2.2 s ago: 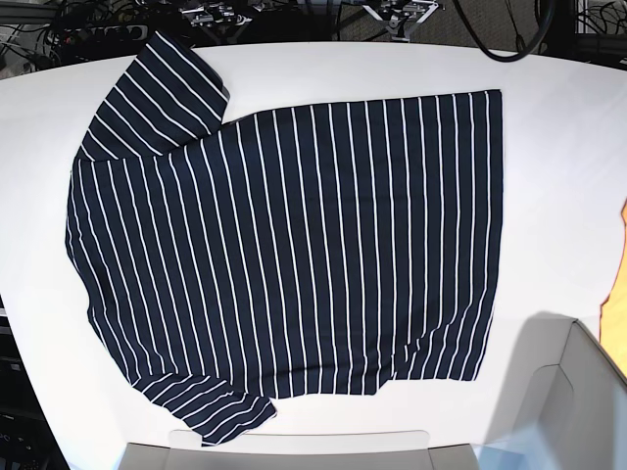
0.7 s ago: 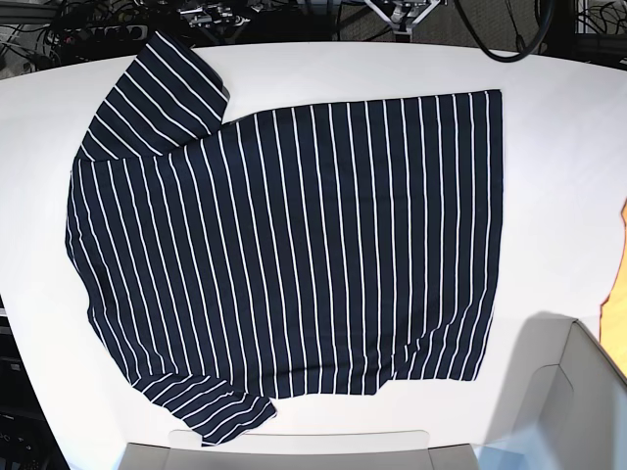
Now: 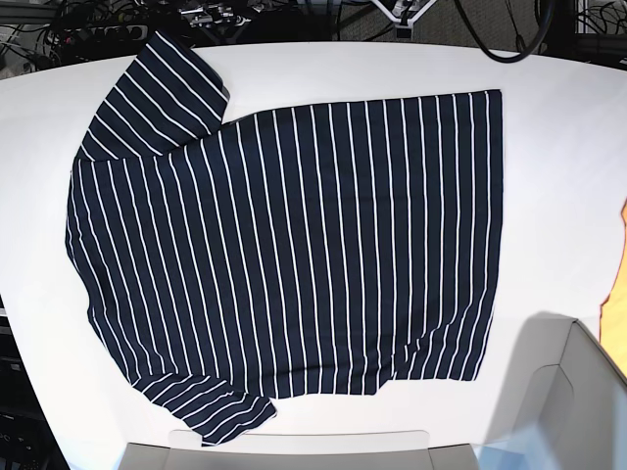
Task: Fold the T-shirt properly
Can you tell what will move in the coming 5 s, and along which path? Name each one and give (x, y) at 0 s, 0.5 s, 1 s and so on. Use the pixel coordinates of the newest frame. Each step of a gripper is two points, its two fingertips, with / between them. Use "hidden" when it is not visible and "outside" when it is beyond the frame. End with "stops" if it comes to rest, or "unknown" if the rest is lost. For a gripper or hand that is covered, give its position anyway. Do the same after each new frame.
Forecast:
left gripper: (219, 35)/(225, 35) (219, 35)/(225, 35) (219, 35)/(225, 35) (219, 35)/(225, 35) (219, 35)/(225, 35) outside outside outside outside (148, 32)/(159, 33) (108, 69)/(123, 74)
right gripper: (400, 12)/(406, 12) (400, 10)/(406, 10) (400, 10)/(406, 10) (400, 10)/(406, 10) (400, 10)/(406, 10) outside outside outside outside (435, 6)/(448, 8) (434, 7)/(448, 9)

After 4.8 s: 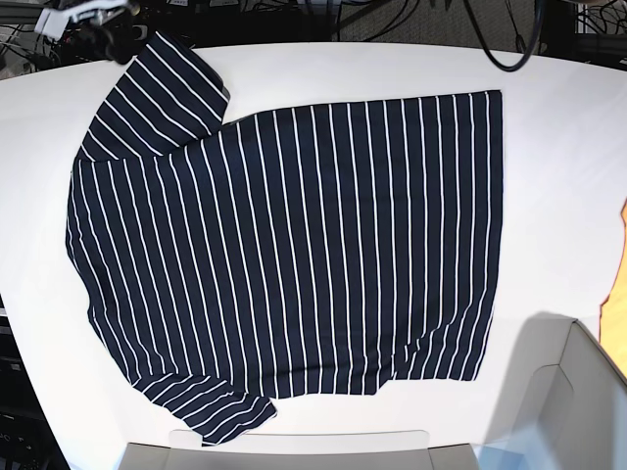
navy white-striped T-shirt: (278, 240) (278, 240) (278, 240) (278, 240) (278, 240) (278, 240) (278, 240) (278, 240) (276, 231) (271, 210) (273, 227)
left gripper: (112, 57)/(125, 61) (102, 88)/(120, 94) (80, 104)/(96, 113) (93, 103)/(112, 110) (106, 102)/(127, 107) (116, 102)/(140, 105) (116, 102)/(140, 105) (119, 102)/(138, 105) (108, 80)/(115, 81) (82, 78)/(88, 78) (83, 119)/(88, 119)
right gripper: (434, 6)/(448, 8) (434, 8)/(449, 10) (437, 25)/(453, 27) (454, 56)/(469, 56) (471, 86)/(486, 84) (492, 108)/(507, 104) (505, 108)/(518, 102) (479, 117)/(487, 114) (484, 99)/(491, 98) (497, 89)/(504, 88) (499, 127)/(506, 127)

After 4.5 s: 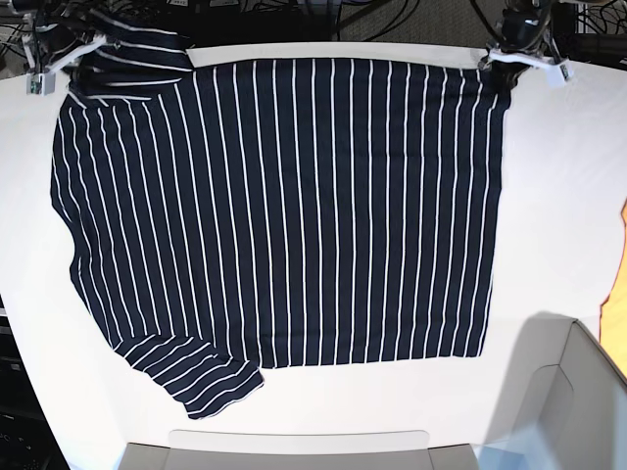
navy white-striped T-shirt: (271, 210) (273, 227) (276, 245) (277, 260) (278, 263) (279, 266) (281, 273) (282, 278) stops
left gripper: (82, 78)/(88, 78) (83, 119)/(88, 119) (83, 160)/(88, 160) (86, 199)/(91, 199) (103, 227)/(108, 227) (121, 244)/(126, 244) (117, 260)/(122, 260) (111, 272)/(119, 272) (102, 280)/(117, 279) (108, 264)/(123, 262) (117, 238)/(127, 237)
right gripper: (497, 89)/(504, 88) (499, 127)/(506, 127) (502, 165)/(508, 166) (504, 198)/(510, 200) (506, 209)/(512, 211) (508, 219)/(514, 221) (510, 228)/(516, 230) (509, 238)/(518, 244) (502, 252)/(519, 263) (481, 239)/(499, 248) (466, 225)/(480, 232)

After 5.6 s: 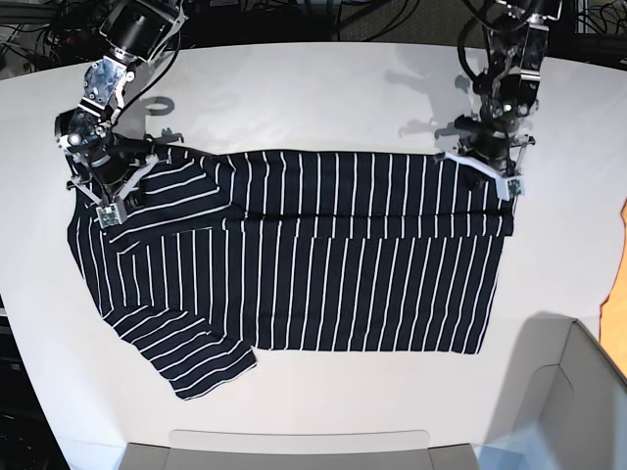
navy white-striped T-shirt: (282, 254) (269, 228) (265, 225) (269, 218) (277, 206) (285, 194) (268, 180) stops
left gripper: (120, 198)/(126, 197) (99, 180)/(106, 179) (103, 183)/(110, 182) (110, 177)/(117, 176) (113, 166)/(120, 165) (116, 155)/(123, 154) (98, 132)/(106, 131) (83, 184)/(97, 183) (86, 260)/(101, 258) (94, 263)/(108, 260) (104, 280)/(121, 276)
right gripper: (464, 182)/(476, 187) (480, 114)/(492, 116) (426, 152)/(440, 156) (406, 164)/(420, 170) (421, 127)/(433, 131) (437, 91)/(445, 93) (432, 61)/(440, 63) (464, 92)/(478, 96) (461, 143)/(476, 148) (439, 158)/(455, 163) (438, 168)/(453, 173)

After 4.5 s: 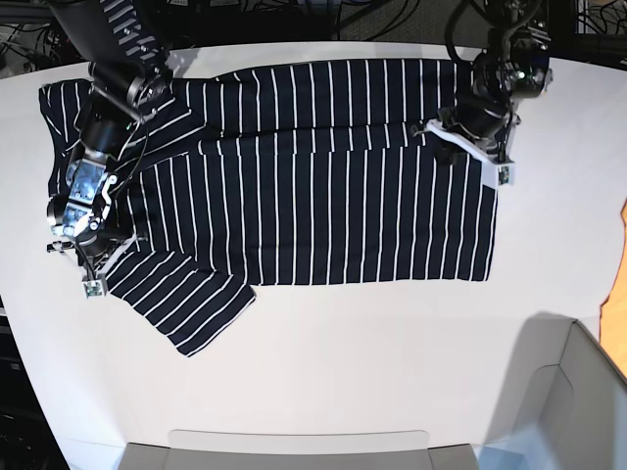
left gripper: (94, 263)/(108, 260) (104, 280)/(121, 276) (114, 296)/(134, 292) (116, 304)/(140, 300) (117, 303)/(145, 298) (132, 303)/(164, 298) (138, 303)/(171, 298) (139, 303)/(171, 298) (137, 307)/(164, 303) (133, 315)/(151, 311) (130, 323)/(138, 319)
right gripper: (439, 158)/(455, 163) (438, 168)/(453, 173) (437, 179)/(452, 184) (434, 185)/(450, 190) (449, 199)/(462, 209) (491, 237)/(499, 258) (497, 246)/(500, 270) (484, 248)/(484, 271) (479, 251)/(480, 271) (478, 249)/(480, 263) (476, 247)/(481, 256)

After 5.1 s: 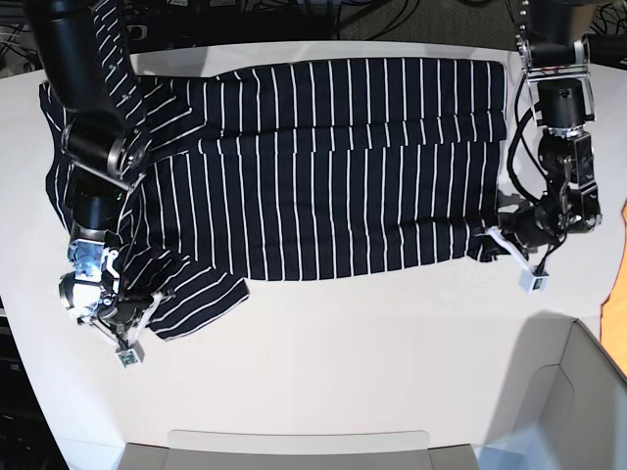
navy white-striped T-shirt: (268, 176) (266, 172) (265, 167) (266, 159) (266, 149) (261, 137) (258, 128) (256, 124) stops
left gripper: (129, 321)/(136, 317) (120, 307)/(126, 304) (111, 285)/(117, 283) (88, 268)/(94, 266) (72, 247)/(77, 245) (73, 216)/(79, 214) (65, 181)/(71, 179) (59, 161)/(65, 159) (60, 159)/(72, 156) (63, 161)/(79, 157) (69, 163)/(85, 159)
right gripper: (476, 245)/(481, 253) (493, 234)/(498, 241) (503, 220)/(507, 227) (516, 210)/(521, 217) (517, 197)/(522, 203) (511, 165)/(516, 172) (510, 132)/(515, 139) (505, 111)/(510, 118) (496, 99)/(504, 109) (487, 95)/(498, 109) (485, 99)/(496, 115)

